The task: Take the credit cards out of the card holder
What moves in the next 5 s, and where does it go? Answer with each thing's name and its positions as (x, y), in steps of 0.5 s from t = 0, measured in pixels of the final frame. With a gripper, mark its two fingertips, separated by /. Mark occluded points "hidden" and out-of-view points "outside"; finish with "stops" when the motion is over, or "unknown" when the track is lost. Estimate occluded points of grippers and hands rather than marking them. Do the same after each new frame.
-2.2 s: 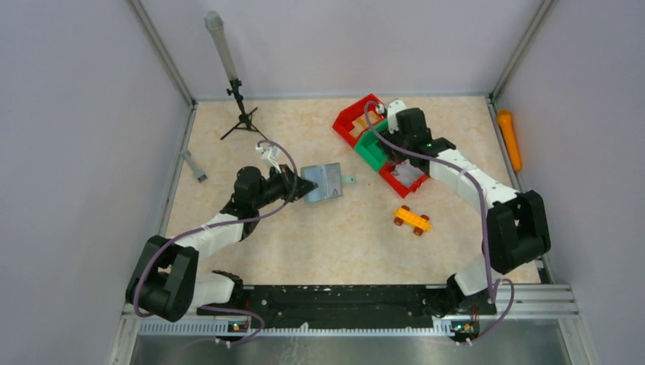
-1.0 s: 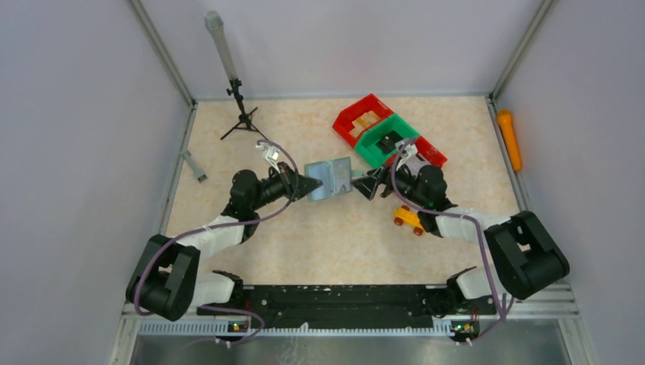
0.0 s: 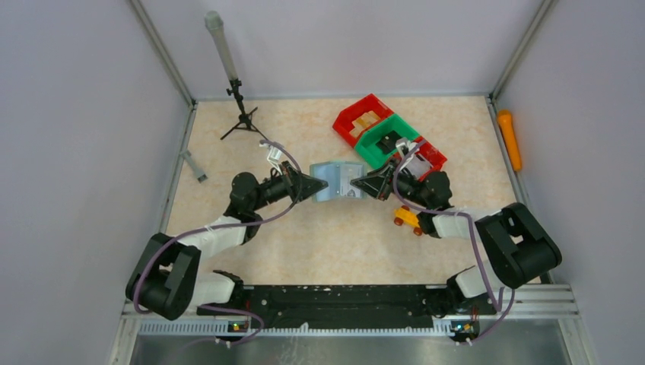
light blue-green card holder: (337, 180) (336, 183) (336, 186) (335, 188) (334, 188) (335, 188) (336, 192) (343, 208) (346, 207) (348, 205) (348, 201)
silver credit card: (350, 180) (348, 183) (348, 185) (346, 187) (345, 187) (345, 185) (345, 189) (350, 201) (352, 200) (354, 197) (356, 193)
robot's left gripper: (327, 182)/(327, 183) (305, 178)/(313, 177) (318, 179)/(323, 181) (335, 188)/(338, 189) (336, 187)/(339, 188) (339, 186)/(339, 186) (334, 184)/(334, 184) (329, 182)/(329, 182) (321, 187)/(331, 188) (327, 191)/(337, 193) (345, 198)/(350, 200)

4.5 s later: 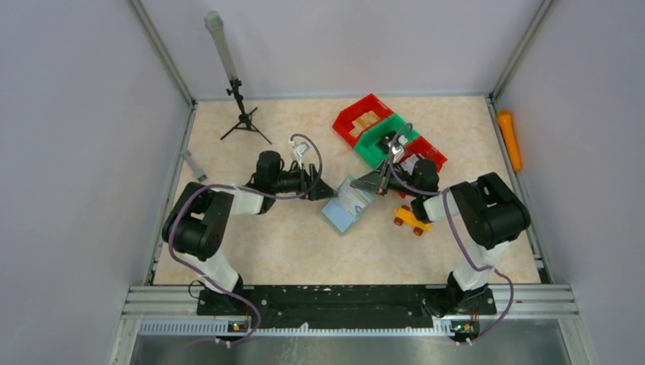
light blue-green card holder: (348, 205) (348, 201) (346, 203) (342, 200) (342, 195) (345, 190) (349, 186) (346, 185) stops
silver credit card: (354, 197) (356, 193) (354, 195) (349, 192) (349, 188) (352, 184) (354, 181) (352, 180) stops
robot's left gripper: (328, 191)/(338, 194) (346, 198)/(350, 200) (347, 198)/(347, 199) (342, 194)/(343, 194) (326, 182)/(334, 184) (326, 183)/(332, 186) (340, 193)/(344, 193) (344, 189)/(345, 190) (341, 186)/(341, 186) stops

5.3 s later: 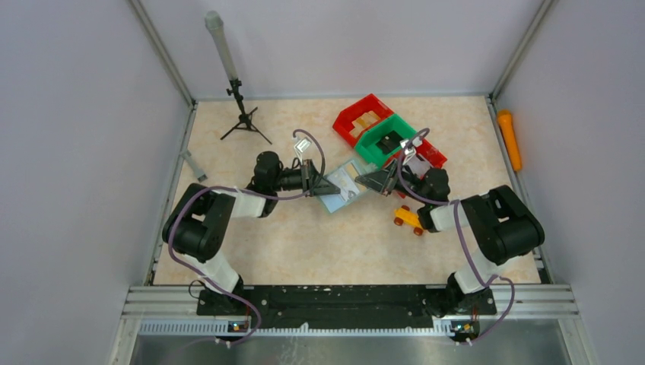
light blue-green card holder: (345, 186) (339, 188) (338, 188) (338, 185) (341, 184) (345, 182) (344, 183) (347, 181) (344, 187) (339, 195) (335, 203)
silver credit card: (349, 182) (346, 184) (345, 183) (344, 181) (345, 181) (345, 181) (343, 183) (337, 186) (325, 181) (327, 182) (334, 186)
robot's left gripper: (339, 189)/(339, 189) (339, 190)/(339, 190) (338, 190)/(338, 190) (339, 186)/(339, 186) (340, 185)/(340, 185) (340, 185)/(340, 185) (339, 184)/(340, 184) (335, 184)/(335, 184) (319, 179)/(319, 179) (316, 178)/(316, 178) (327, 185)/(327, 185)
robot's right gripper: (357, 178)/(357, 178) (352, 180)/(354, 179) (351, 180)/(351, 180) (351, 177)/(351, 177) (356, 175)/(356, 175) (360, 173)/(360, 173) (358, 175)/(358, 175) (359, 174)/(359, 174) (361, 179)/(361, 179) (345, 188)/(353, 189) (352, 180)/(361, 178)

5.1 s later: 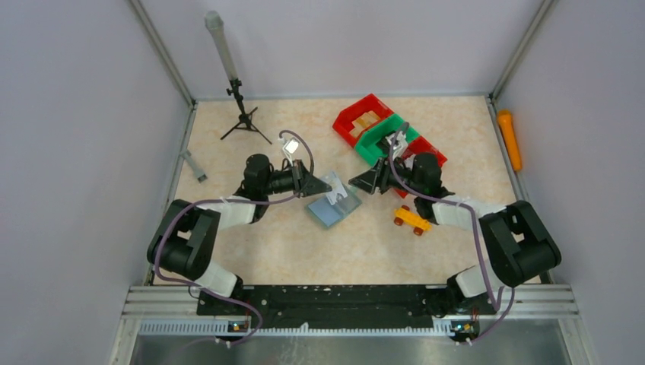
silver credit card: (336, 188) (340, 193) (340, 191) (362, 180) (386, 169) (403, 173) (405, 173) (406, 173) (406, 173) (407, 173) hidden
robot's left gripper: (331, 188)/(331, 188) (337, 191)/(337, 191) (336, 189)/(337, 190) (314, 179)/(326, 182) (284, 178)/(306, 174) (278, 185)/(300, 177) (281, 184)/(303, 177) (282, 184)/(303, 177) (284, 183)/(305, 177) (285, 183)/(306, 178) (294, 213)/(314, 206)
robot's right gripper: (350, 181)/(357, 178) (344, 187)/(346, 185) (343, 189)/(343, 189) (349, 185)/(349, 185) (378, 163)/(378, 163) (404, 158)/(404, 158) (406, 163)/(406, 163) (404, 170)/(404, 170) (408, 170)/(414, 165) (405, 159)/(417, 152) (345, 168)/(368, 154)

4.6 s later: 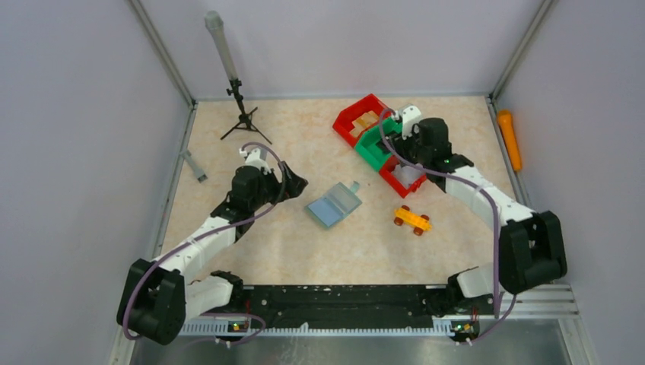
light blue-green card holder: (334, 206) (334, 206) (335, 205) (338, 197) (340, 190) (339, 196) (339, 197) (338, 198) (336, 200) stops
robot's left gripper: (285, 187)/(306, 182) (297, 223)/(316, 215) (308, 224)/(321, 217) (322, 198)/(323, 198) (322, 186)/(322, 186) (325, 192)/(325, 192) (323, 193)/(323, 193) (324, 194)/(324, 194) (322, 195)/(325, 195) (323, 195)/(342, 198) (327, 194)/(333, 195)
robot's right gripper: (396, 152)/(409, 145) (345, 168)/(369, 156) (349, 189)/(367, 182) (353, 189)/(361, 186) (357, 189)/(378, 185) (356, 188)/(375, 186) (361, 187)/(376, 186) (348, 193)/(363, 189) (348, 196)/(359, 192) (344, 199)/(354, 195) (350, 196)/(359, 193)

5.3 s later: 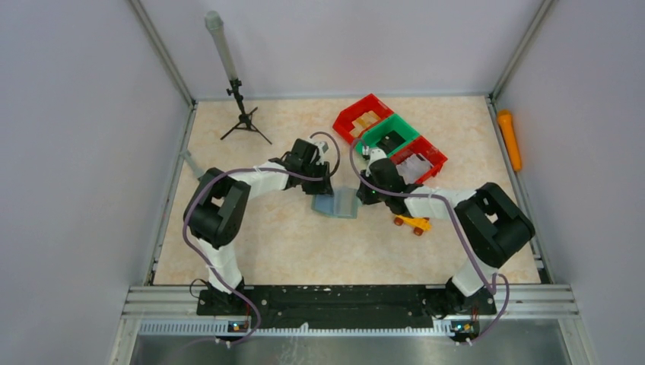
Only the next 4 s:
robot's left gripper: (326, 194)/(332, 194) (324, 194)/(343, 193) (327, 194)/(349, 196) (320, 191)/(335, 192) (302, 190)/(321, 187) (309, 193)/(327, 186) (311, 194)/(328, 186) (310, 196)/(325, 188) (318, 197)/(326, 192)

